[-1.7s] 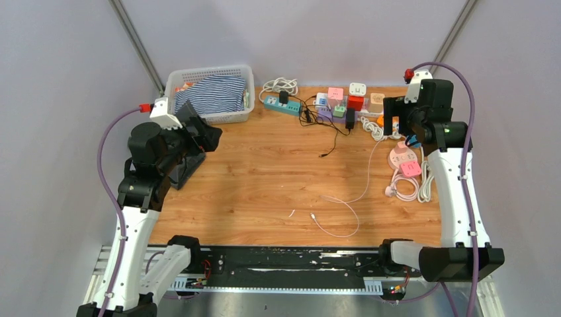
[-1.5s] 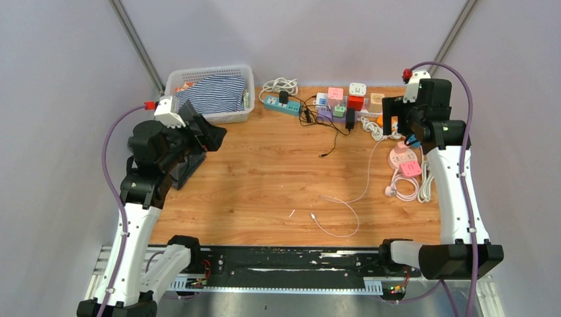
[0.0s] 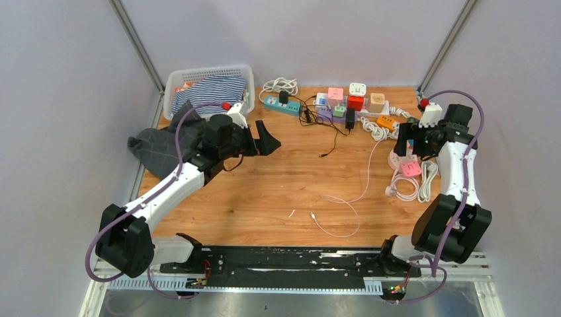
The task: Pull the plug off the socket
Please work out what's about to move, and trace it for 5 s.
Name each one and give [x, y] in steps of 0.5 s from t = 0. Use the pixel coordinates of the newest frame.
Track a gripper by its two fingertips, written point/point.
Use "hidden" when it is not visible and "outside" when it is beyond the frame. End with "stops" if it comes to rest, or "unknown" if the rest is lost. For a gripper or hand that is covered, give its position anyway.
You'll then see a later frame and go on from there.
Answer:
round pink power socket: [402, 159] [402, 159] [402, 159] [402, 159] [402, 159] [402, 159] hidden hidden hidden [395, 159] [365, 163]
robot's left gripper: [261, 144]/[280, 143] [290, 132]/[307, 139] [305, 131]/[322, 137] [312, 148]/[329, 154] [291, 190]/[309, 201] [282, 188]/[302, 200] [281, 187]/[301, 200] [284, 189]/[303, 206] [284, 190]/[303, 206] [284, 190]/[303, 206] [279, 191]/[297, 207]
robot's right gripper: [395, 150]/[419, 148] [391, 159]/[413, 158] [384, 175]/[406, 172] [383, 177]/[405, 172] [383, 179]/[403, 174] [384, 181]/[399, 177] [384, 175]/[400, 174] [388, 175]/[399, 175] [390, 177]/[396, 177] [391, 177]/[392, 177] [375, 180]/[376, 180]

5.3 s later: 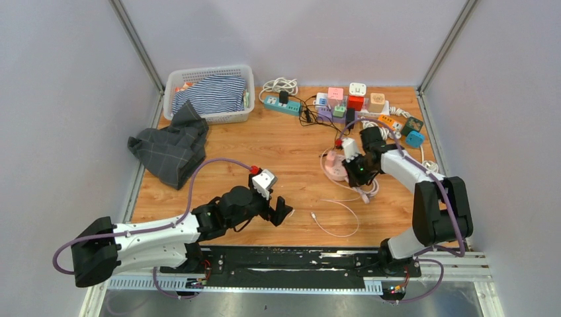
round pink power socket: [338, 167] [324, 174] [311, 181] [298, 189] stops
robot's left gripper: [274, 191]/[292, 207] [266, 192]/[284, 208] [256, 196]/[274, 213] [258, 196]/[276, 214] [261, 189]/[279, 206] [270, 191]/[285, 206] [272, 183]/[286, 201] [270, 182]/[285, 200] [264, 176]/[282, 193] [272, 182]/[287, 201] [274, 180]/[288, 200]
robot's right gripper: [350, 185]/[351, 184] [326, 202]/[326, 201] [314, 207]/[316, 195] [320, 199]/[320, 183] [314, 193]/[314, 173] [313, 197]/[314, 181] [314, 191]/[317, 180] [315, 182]/[321, 175] [311, 180]/[318, 177] [308, 184]/[313, 182] [308, 183]/[311, 182]

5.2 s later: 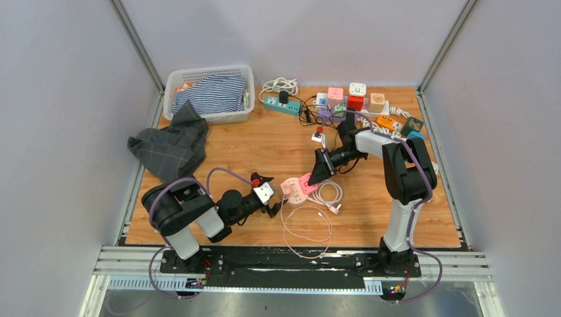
robot's left gripper: [275, 178]/[289, 198] [277, 178]/[290, 199] [283, 180]/[294, 199] [284, 180]/[296, 200] [284, 180]/[296, 198] [291, 188]/[297, 196] [292, 193]/[300, 200] stops
robot's right gripper: [308, 183]/[310, 182] [303, 188]/[306, 186] [304, 186]/[306, 185] [304, 186]/[306, 186] [304, 186]/[305, 185] [305, 185]/[307, 184] [302, 188]/[304, 186] [301, 188]/[302, 185] [300, 188]/[301, 184] [300, 188]/[300, 184] [302, 196]/[303, 187]

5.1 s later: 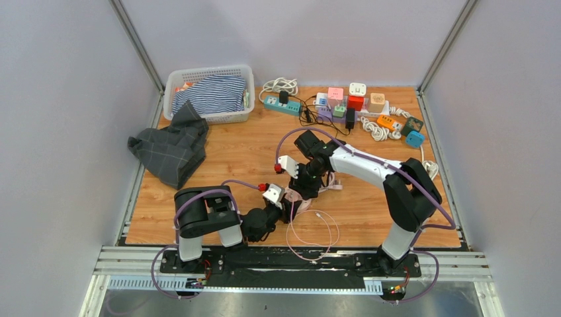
robot's left gripper: [293, 196]/[302, 201] [295, 196]/[304, 202] [296, 196]/[305, 201] [298, 197]/[307, 203] [299, 197]/[308, 202] [300, 197]/[309, 202] [300, 197]/[309, 203] [300, 197]/[309, 203] [299, 198]/[309, 206] [293, 204]/[310, 219] [286, 213]/[302, 229]
robot's right gripper: [304, 199]/[304, 188] [304, 198]/[306, 187] [305, 190]/[306, 186] [305, 191]/[306, 187] [306, 190]/[307, 186] [308, 188]/[309, 185] [307, 189]/[308, 185] [306, 190]/[306, 186] stops

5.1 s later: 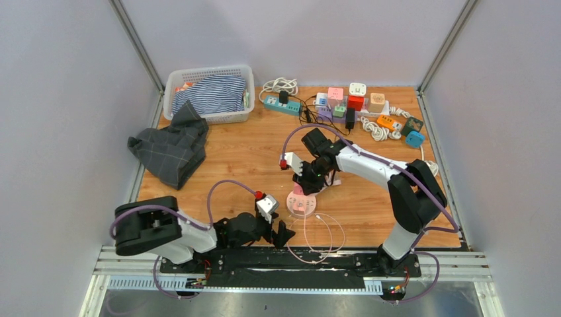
bright pink square plug: [303, 188] [303, 189] [303, 190] [303, 190] [303, 190] [303, 190] [303, 190] [301, 192] [294, 193] [286, 184] [287, 186]
robot's left gripper: [280, 215]/[295, 232] [268, 195]/[285, 215] [266, 192]/[282, 211] [275, 182]/[290, 201] [285, 174]/[294, 195] [296, 178]/[299, 197] [303, 186]/[303, 197] [302, 192]/[302, 194] [293, 192]/[294, 195] [287, 185]/[290, 187] [287, 190]/[290, 191]
robot's right gripper: [304, 194]/[304, 191] [306, 202]/[306, 192] [308, 206]/[308, 191] [314, 204]/[313, 189] [317, 203]/[316, 187] [319, 201]/[318, 186] [320, 201]/[319, 185] [321, 201]/[320, 185] [319, 200]/[318, 185] [321, 190]/[321, 175] [319, 203]/[317, 179]

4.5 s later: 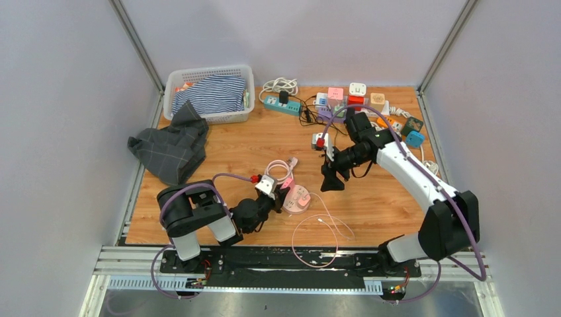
robot's left gripper: [287, 185]/[289, 187] [287, 190]/[290, 191] [290, 190]/[293, 191] [290, 191]/[293, 191] [291, 191]/[294, 191] [292, 194]/[294, 194] [293, 196]/[296, 196] stops
robot's right gripper: [320, 190]/[321, 174] [319, 204]/[316, 180] [309, 202]/[311, 180] [308, 207]/[308, 189] [309, 205]/[310, 194] stops

